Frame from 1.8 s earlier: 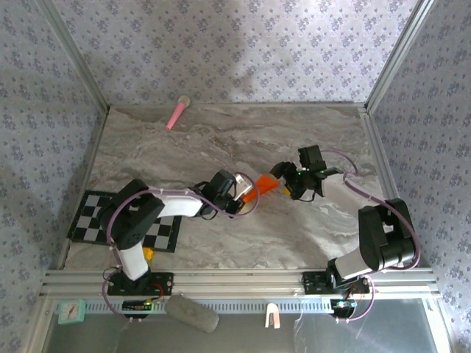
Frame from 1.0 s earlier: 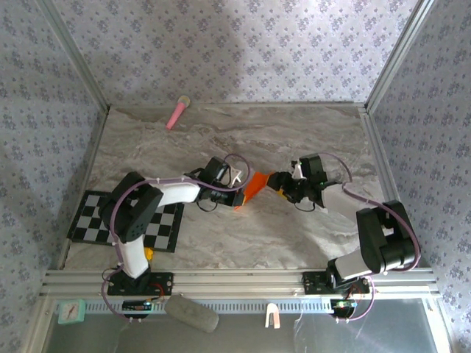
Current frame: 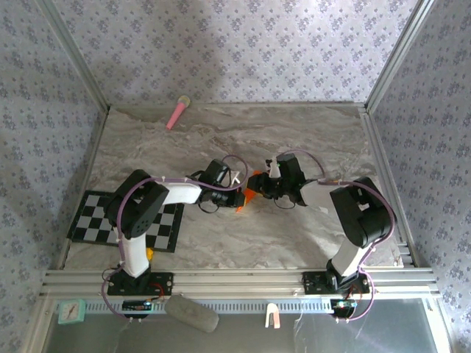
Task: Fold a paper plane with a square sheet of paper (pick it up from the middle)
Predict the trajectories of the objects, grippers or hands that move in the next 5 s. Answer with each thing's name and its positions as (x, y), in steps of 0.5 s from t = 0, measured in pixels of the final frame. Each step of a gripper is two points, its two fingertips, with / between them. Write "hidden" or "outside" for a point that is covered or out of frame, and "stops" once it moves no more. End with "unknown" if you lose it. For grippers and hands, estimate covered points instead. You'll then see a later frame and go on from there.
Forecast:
robot's left gripper: (245, 203)/(245, 203) (245, 203)/(245, 203) (245, 203)/(245, 203) (245, 203)/(245, 203) (245, 203)/(245, 203) (244, 203)/(246, 203) (241, 205)/(243, 204) (236, 207)/(240, 207) (239, 200)/(240, 200) (245, 204)/(246, 204) (245, 206)/(245, 206)

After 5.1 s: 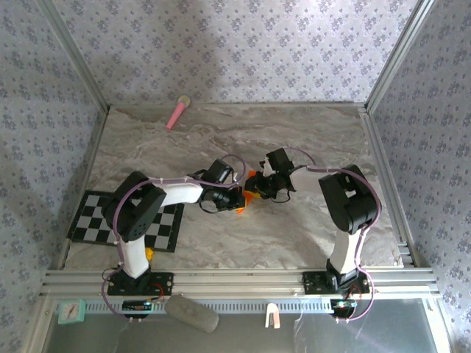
robot's left gripper: (245, 206)/(245, 206) (245, 208)/(246, 208) (246, 208)/(246, 208) (243, 205)/(244, 205) (242, 209)/(243, 209) (242, 211)/(243, 210) (240, 206)/(243, 205) (235, 211)/(240, 210) (238, 214)/(240, 213) stops

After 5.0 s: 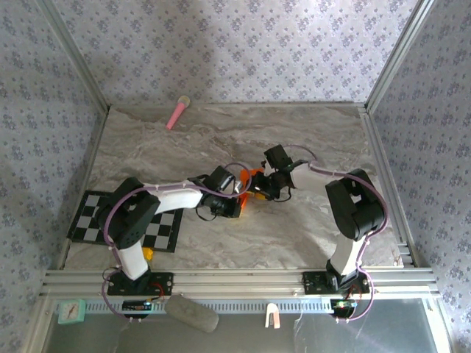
robot's right gripper: (247, 191)/(256, 195) (251, 186)/(261, 192) (253, 188)/(260, 192) (257, 191)/(258, 191) (257, 191)/(258, 191) (257, 191)/(258, 191) (255, 184)/(265, 193) (270, 175)/(283, 186) (261, 182)/(271, 190) (244, 192)/(249, 195) (240, 193)/(244, 196)

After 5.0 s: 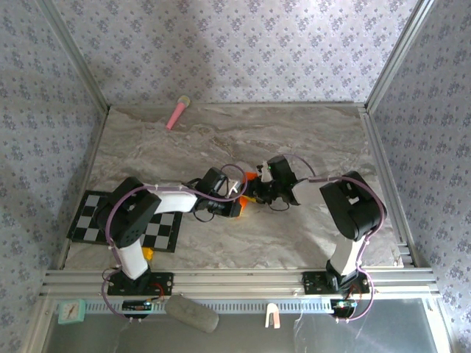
robot's right gripper: (240, 193)/(244, 196) (240, 193)/(245, 196) (239, 193)/(244, 196) (240, 194)/(244, 196) (241, 195)/(243, 197) (240, 195)/(243, 197) (241, 197)/(242, 197) (241, 197)/(241, 197) (242, 194)/(243, 195) (245, 188)/(246, 189) (254, 172)/(256, 173)

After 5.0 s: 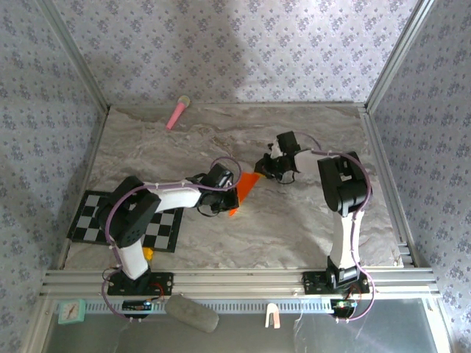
robot's left gripper: (236, 206)/(236, 206) (235, 206)/(235, 206) (233, 208)/(234, 208) (228, 210)/(229, 210) (227, 210)/(227, 210) (227, 213)/(227, 213) (224, 216)/(224, 216) (199, 192)/(211, 189) (178, 195)/(199, 187) (178, 195)/(200, 186) (183, 197)/(204, 188)
robot's right gripper: (255, 172)/(256, 173) (263, 163)/(264, 164) (241, 196)/(241, 196) (238, 194)/(239, 194) (238, 194)/(239, 194) (237, 195)/(238, 195) (237, 195)/(238, 196) (237, 185)/(248, 188) (234, 188)/(250, 192) (240, 193)/(246, 195) (248, 198)/(250, 198)

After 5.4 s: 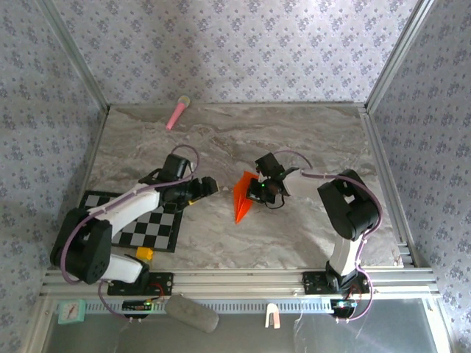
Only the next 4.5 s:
orange folded paper: (244, 195) (243, 196) (242, 197) (242, 197) (242, 197) (240, 197) (233, 186) (226, 184) stops
robot's left gripper: (200, 198)/(216, 190) (227, 205)/(236, 202) (231, 206)/(241, 201) (237, 205)/(244, 203) (238, 209)/(243, 208) (237, 207)/(238, 207) (226, 189)/(227, 190) (220, 191)/(222, 191) stops
robot's right gripper: (248, 198)/(249, 198) (245, 199)/(246, 199) (245, 199)/(246, 199) (245, 199)/(246, 199) (245, 199)/(246, 199) (244, 196)/(248, 198) (259, 183)/(271, 187) (262, 185)/(276, 189) stops

